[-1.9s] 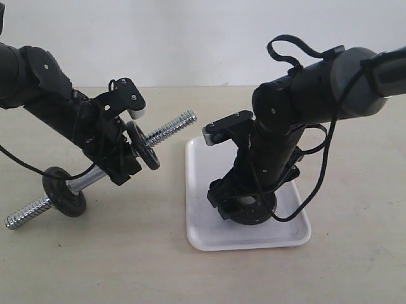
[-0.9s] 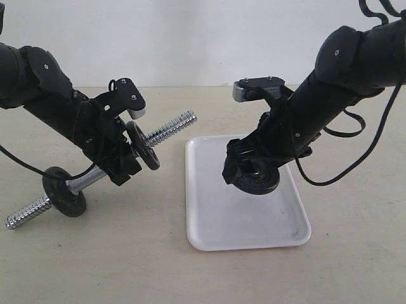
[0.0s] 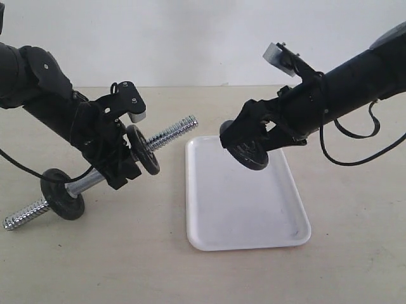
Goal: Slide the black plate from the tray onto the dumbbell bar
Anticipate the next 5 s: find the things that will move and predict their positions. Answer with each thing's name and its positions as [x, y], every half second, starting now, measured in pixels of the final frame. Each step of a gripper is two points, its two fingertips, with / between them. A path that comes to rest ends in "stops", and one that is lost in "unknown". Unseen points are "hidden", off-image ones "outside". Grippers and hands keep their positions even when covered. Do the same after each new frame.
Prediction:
black weight plate: [244, 146] [238, 140] [244, 133] [253, 117] [251, 101] [251, 97] [251, 97] [251, 98] [246, 108] [235, 115] [230, 118]
chrome dumbbell bar with plates: [101, 173] [101, 175] [100, 178] [100, 179] [99, 182] [99, 185] [98, 188] [98, 187] [106, 185] [118, 181] [128, 177]
robot's left gripper: [133, 162]/[138, 172] [133, 165]/[137, 175] [133, 168]/[137, 178] [133, 169]/[137, 180] [133, 174]/[136, 184] [133, 176]/[136, 187] [133, 180]/[136, 190] [133, 178]/[136, 188] [145, 177]/[148, 187] [151, 173]/[154, 183] [162, 166]/[165, 176]
robot's right gripper: [225, 139]/[255, 145] [213, 127]/[236, 140] [239, 118]/[258, 136] [241, 101]/[258, 121] [241, 84]/[258, 106] [240, 82]/[257, 104] [240, 80]/[257, 105] [240, 81]/[258, 106] [225, 100]/[245, 123] [222, 114]/[244, 135] [218, 102]/[238, 126]

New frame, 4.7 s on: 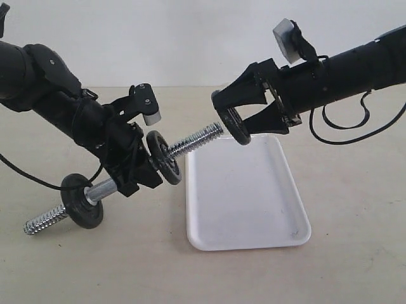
black weight plate: [231, 118] [229, 120] [221, 125] [211, 132] [198, 141] [181, 153] [179, 151] [178, 141] [165, 98] [156, 94] [156, 107]
chrome dumbbell bar with plates: [123, 179] [128, 177] [128, 176] [129, 176] [129, 177] [129, 178] [130, 179] [133, 181] [142, 153] [140, 154] [143, 165]
robot's left gripper: [156, 170]/[159, 180] [162, 166]/[165, 176] [163, 166]/[165, 177] [163, 166]/[166, 176] [164, 166]/[167, 177] [163, 167]/[166, 178] [161, 165]/[166, 175] [166, 161]/[173, 168] [162, 127]/[171, 131] [157, 124]/[168, 125] [158, 141]/[169, 139]
robot's right gripper: [219, 102]/[239, 126] [217, 107]/[237, 131] [199, 114]/[220, 138] [198, 114]/[220, 138] [194, 97]/[218, 121] [203, 68]/[221, 98] [250, 34]/[265, 68] [251, 37]/[267, 70] [251, 51]/[268, 79] [251, 61]/[270, 87] [251, 61]/[270, 87]

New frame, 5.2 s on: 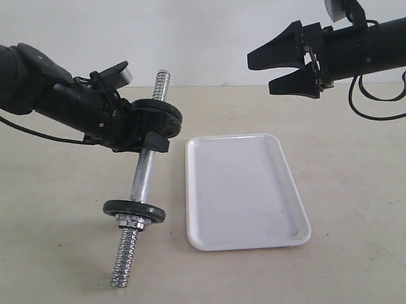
black weight plate: [157, 115] [160, 127] [163, 141] [162, 142] [159, 139] [160, 137] [159, 136] [156, 134] [165, 133] [173, 133] [181, 132]
chrome dumbbell bar with plates: [144, 172] [145, 180] [143, 187] [143, 186] [142, 183] [149, 180] [148, 179] [147, 176] [154, 174] [164, 174] [173, 174]
white rectangular tray: [244, 193] [244, 193] [244, 193] [244, 193] [244, 193] [244, 193] [244, 193] [244, 193] [244, 193] [248, 194] [253, 195]
robot's left gripper: [158, 143]/[169, 141] [158, 153]/[169, 150] [159, 163]/[170, 160] [159, 162]/[169, 160] [156, 158]/[167, 155] [159, 159]/[170, 154] [157, 158]/[168, 152] [155, 155]/[165, 150] [153, 143]/[174, 133] [153, 134]/[176, 122] [155, 132]/[178, 120]

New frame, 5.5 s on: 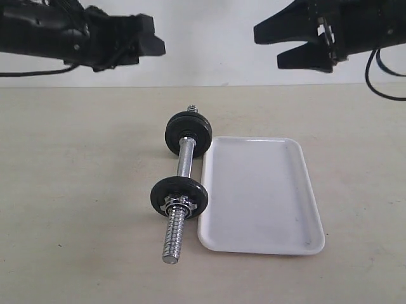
robot's left gripper: [141, 62]/[167, 53] outside outside outside outside outside outside outside outside outside outside
robot's right gripper: [258, 37]/[277, 64] outside outside outside outside outside outside outside outside outside outside

